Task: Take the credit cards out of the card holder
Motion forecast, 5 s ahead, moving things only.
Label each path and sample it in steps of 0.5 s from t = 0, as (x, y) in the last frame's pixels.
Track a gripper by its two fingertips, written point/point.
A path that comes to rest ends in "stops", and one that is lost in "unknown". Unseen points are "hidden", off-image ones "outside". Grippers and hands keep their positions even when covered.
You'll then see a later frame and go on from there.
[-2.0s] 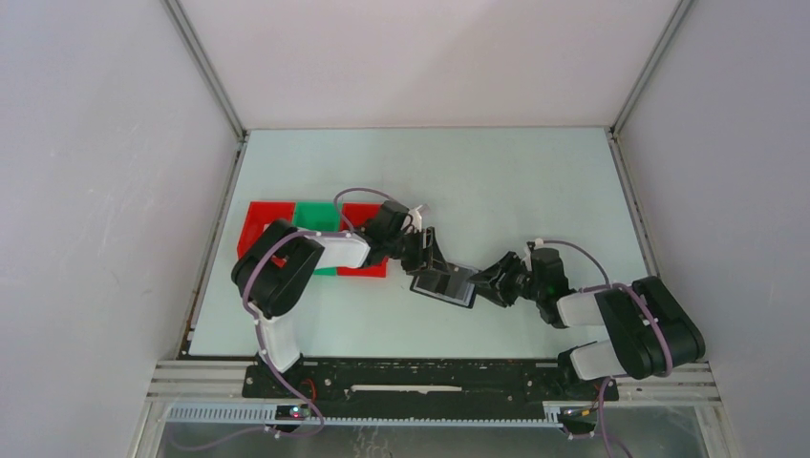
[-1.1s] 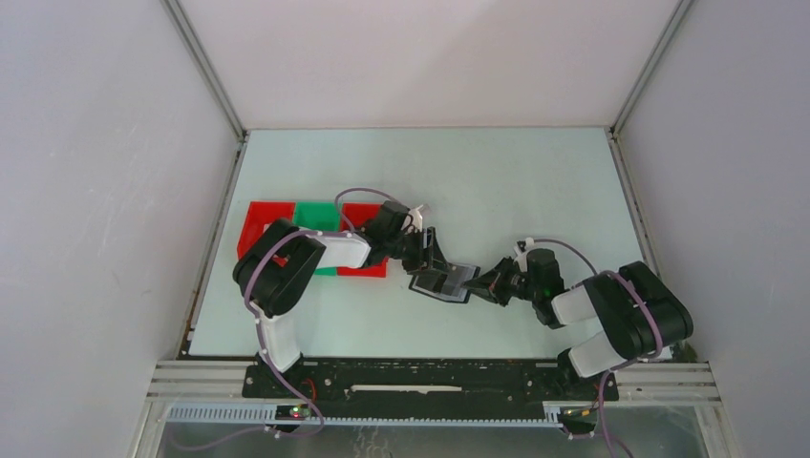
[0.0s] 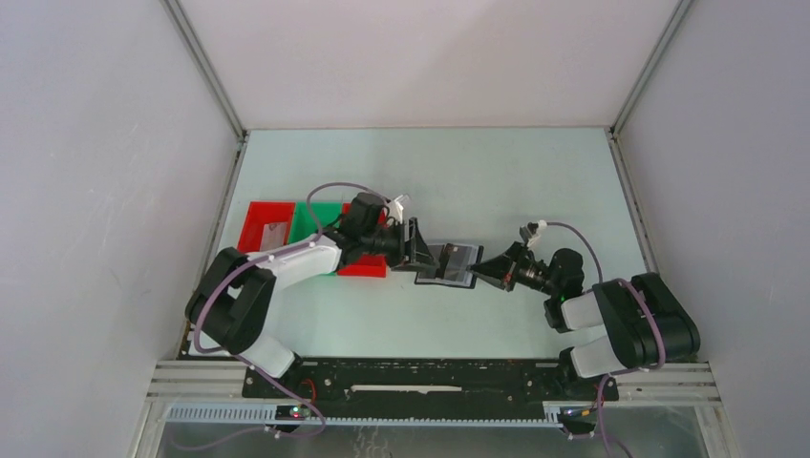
black card holder: (448, 264) (449, 263) (451, 263) (457, 261) (463, 257) (459, 256) (452, 256) (449, 257) stops
black credit card: (457, 263) (458, 259) (459, 259) (460, 258) (461, 255) (458, 253) (453, 252) (446, 251) (439, 252) (435, 254) (423, 248)
robot's left gripper: (427, 268)/(439, 264) (438, 265)/(445, 260) (440, 268)/(447, 261) (441, 272)/(447, 265) (445, 266)/(446, 259) (442, 259)/(443, 256) (441, 257)/(441, 257) (436, 252)/(436, 252) (427, 255)/(427, 255) (424, 256)/(424, 256) (417, 252)/(417, 252)

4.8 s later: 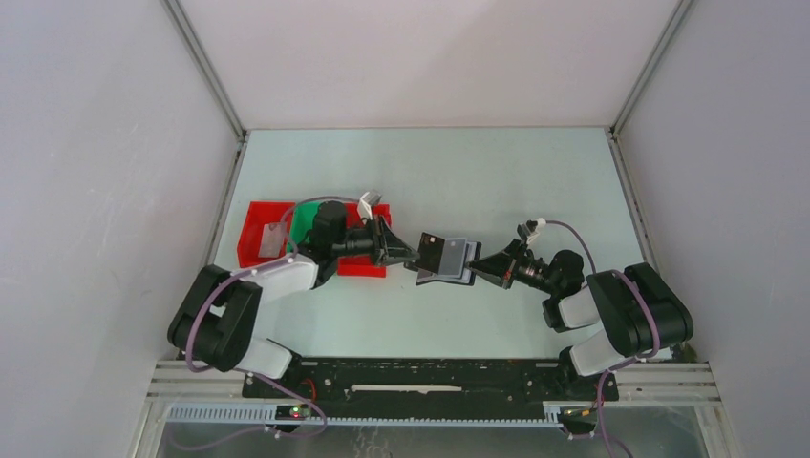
black card holder: (448, 262) (449, 262) (455, 265) (458, 267) (460, 271) (464, 276) stops
black credit card: (430, 253) (412, 240) (373, 235) (367, 243) (359, 242) (359, 242) (359, 242) (359, 242) hidden hidden hidden
robot's left gripper: (419, 254)/(419, 254) (409, 244)/(409, 244) (365, 237)/(365, 237) (360, 245)/(360, 245) (347, 244)/(359, 238) (369, 231)/(384, 228) (420, 255)/(434, 254) (434, 255)/(447, 252) (434, 262)/(447, 259) (436, 274)/(449, 270) (437, 279)/(449, 276)
robot's right gripper: (467, 263)/(467, 263) (467, 264)/(467, 264) (474, 264)/(474, 264) (478, 267)/(478, 267) (480, 271)/(480, 271) (495, 258)/(508, 271) (485, 267)/(501, 274) (477, 272)/(492, 278) (477, 269)/(494, 275) (473, 270)/(490, 276) (464, 265)/(479, 271)

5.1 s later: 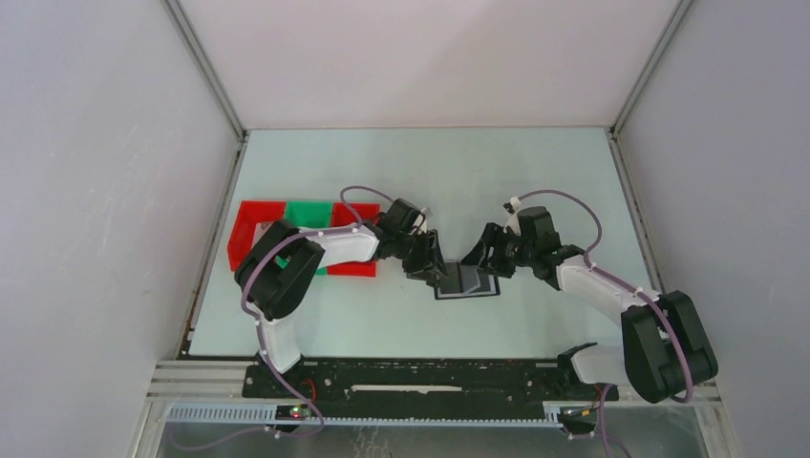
orange credit card: hidden (451, 278) (451, 278) (452, 278) (455, 277) (458, 276) (465, 278) (469, 274) (473, 270) (473, 265) (469, 258)
robot's left gripper: (436, 279)/(449, 276) (412, 247)/(425, 243) (439, 270)/(451, 267) (440, 278)/(451, 275) (443, 279)/(454, 275) (445, 279)/(455, 275) (447, 279)/(456, 275) (440, 277)/(452, 273) (439, 275)/(451, 271) (451, 266)/(466, 261) (458, 264)/(465, 259)
robot's right gripper: (461, 264)/(476, 269) (439, 273)/(452, 277) (466, 258)/(473, 262) (464, 275)/(469, 278) (462, 278)/(463, 279) (468, 277)/(468, 277) (476, 280)/(476, 280) (483, 276)/(483, 276) (486, 271)/(486, 271) (484, 267)/(484, 267) (480, 258)/(480, 258)

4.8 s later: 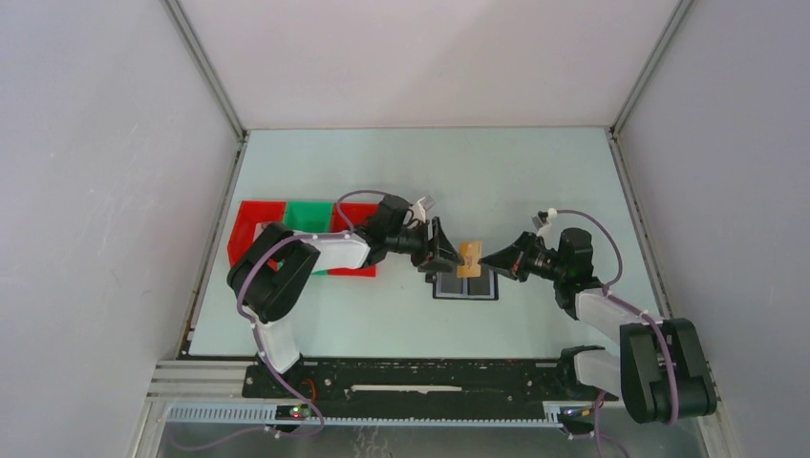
orange credit card: (470, 259) (467, 254) (440, 252) (358, 235) (313, 227) (310, 231) (309, 234) (307, 237) (306, 240) (306, 240) hidden
robot's left gripper: (453, 269)/(463, 262) (465, 256)/(467, 254) (438, 253)/(438, 253) (353, 232)/(353, 232) (312, 227)/(312, 227) (310, 234)/(310, 234) (310, 233)/(311, 233) (294, 219)/(299, 218) (378, 229)/(385, 230) (457, 260)/(463, 259) (467, 263)/(472, 262)
robot's right gripper: (481, 259)/(481, 259) (479, 255)/(479, 255) (481, 259)/(486, 267) (486, 267)/(494, 274) stops

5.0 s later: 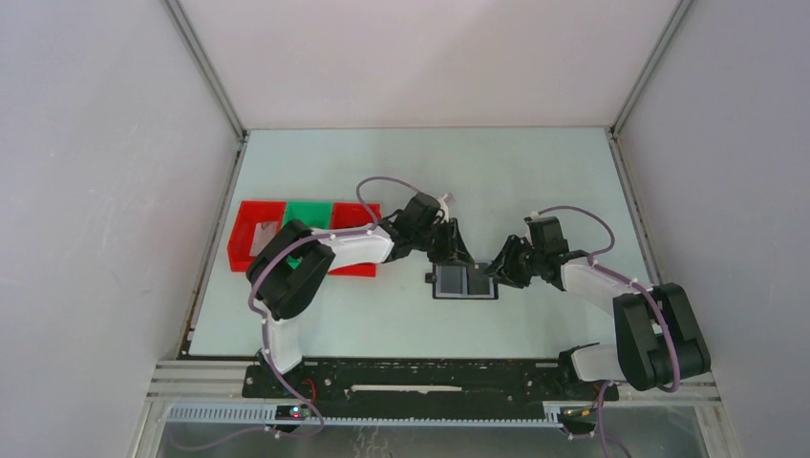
black card holder: (464, 280) (464, 280) (464, 280) (463, 280) (461, 280) (459, 280) (458, 280) (456, 280) (453, 280) stops
dark credit card: (478, 280) (477, 279) (475, 278) (473, 279) (471, 280) (468, 280) (466, 280) stops
robot's left gripper: (467, 263)/(473, 262) (460, 269)/(465, 268) (460, 272)/(465, 271) (456, 275)/(461, 273) (455, 278)/(458, 277) (456, 281)/(458, 280) (455, 281)/(458, 280) (453, 281)/(457, 280) (449, 278)/(454, 278) stops
robot's right gripper: (485, 274)/(493, 279) (482, 271)/(490, 276) (478, 271)/(485, 275) (476, 272)/(481, 276) (478, 275)/(483, 279) (475, 278)/(478, 280) stops

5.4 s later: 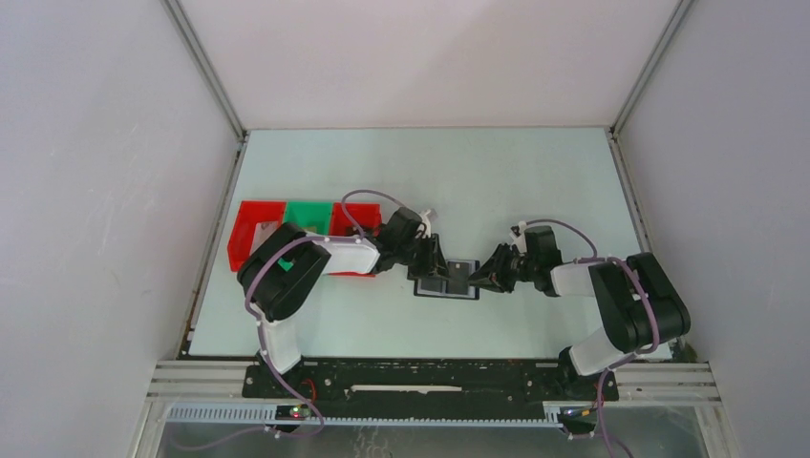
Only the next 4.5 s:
robot's left gripper: (446, 276)/(451, 276) (446, 277)/(450, 276) (447, 277)/(447, 277) (440, 277)/(440, 277) (430, 272)/(430, 272) (429, 274)/(435, 273) (432, 274)/(439, 272) (434, 274)/(441, 272) (427, 277)/(435, 275) (428, 277)/(436, 275)
robot's right gripper: (468, 280)/(470, 282) (466, 279)/(468, 281) (466, 279)/(468, 281) (467, 278)/(469, 280) (469, 277)/(472, 280) (457, 263)/(461, 266) (457, 270)/(462, 274) (452, 270)/(457, 274) (455, 274)/(460, 278) (455, 281)/(461, 285)

